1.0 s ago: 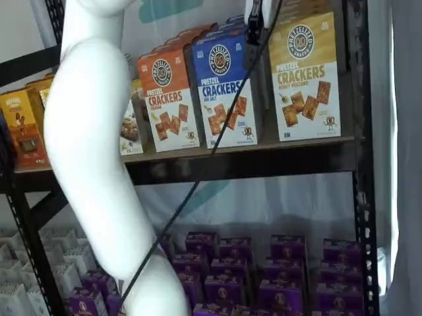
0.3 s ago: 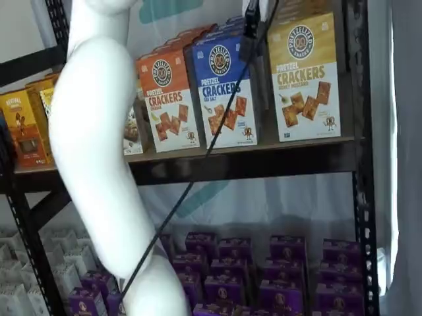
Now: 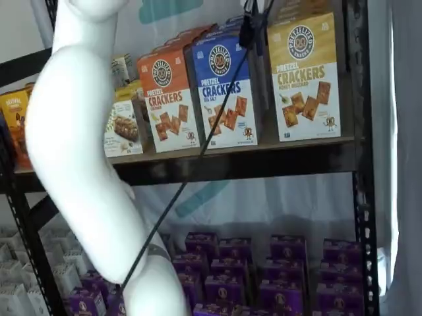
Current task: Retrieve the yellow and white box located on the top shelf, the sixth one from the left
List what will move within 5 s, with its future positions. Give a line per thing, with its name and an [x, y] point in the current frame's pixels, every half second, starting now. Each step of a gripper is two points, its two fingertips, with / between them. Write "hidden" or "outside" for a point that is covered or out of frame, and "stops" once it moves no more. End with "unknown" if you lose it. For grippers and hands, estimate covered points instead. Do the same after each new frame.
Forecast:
yellow and white pretzel crackers box: [305, 78] [305, 78] [305, 78] [305, 78] [305, 78] [305, 78] [305, 78] [304, 78] [304, 77] [301, 78] [291, 82]
gripper: [248, 43]/[258, 14] [269, 37]/[274, 4] [280, 39]/[283, 10] [287, 43]/[289, 17] [289, 46]/[291, 29] [288, 48]/[290, 32] [287, 47]/[289, 33] [287, 44]/[288, 32] [286, 42]/[288, 31] [283, 41]/[285, 30] [272, 43]/[275, 32]

